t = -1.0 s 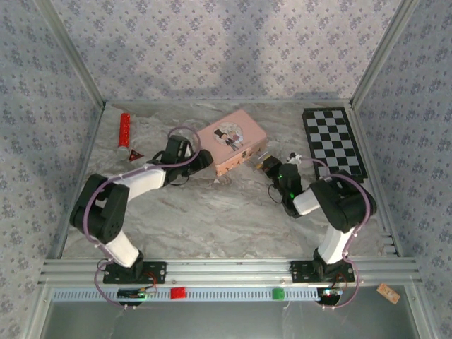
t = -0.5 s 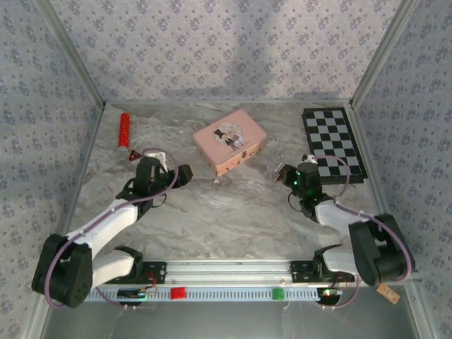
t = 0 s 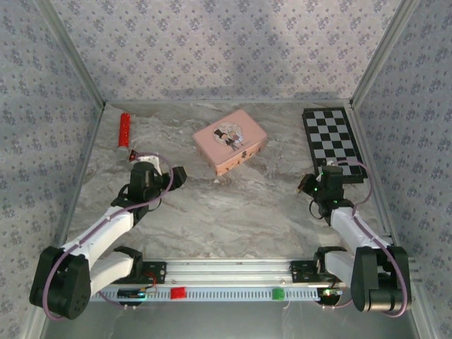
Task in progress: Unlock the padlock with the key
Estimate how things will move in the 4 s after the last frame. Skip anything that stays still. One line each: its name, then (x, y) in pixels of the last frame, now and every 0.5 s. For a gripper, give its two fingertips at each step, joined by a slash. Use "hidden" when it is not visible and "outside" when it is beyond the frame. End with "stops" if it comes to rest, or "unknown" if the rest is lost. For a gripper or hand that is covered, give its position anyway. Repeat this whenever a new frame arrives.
robot's left gripper: (168, 174)/(183, 170) (154, 176)/(169, 168) (150, 180)/(165, 170) (138, 172)/(158, 160) (124, 158)/(149, 151) (130, 165)/(154, 164) stops
robot's right gripper: (305, 179)/(305, 179) (303, 183)/(303, 183) (298, 179)/(301, 181) (295, 166)/(312, 173) (295, 159)/(321, 159) (298, 163)/(323, 162) (301, 164)/(326, 164) (304, 161)/(329, 163) (304, 161)/(329, 163)

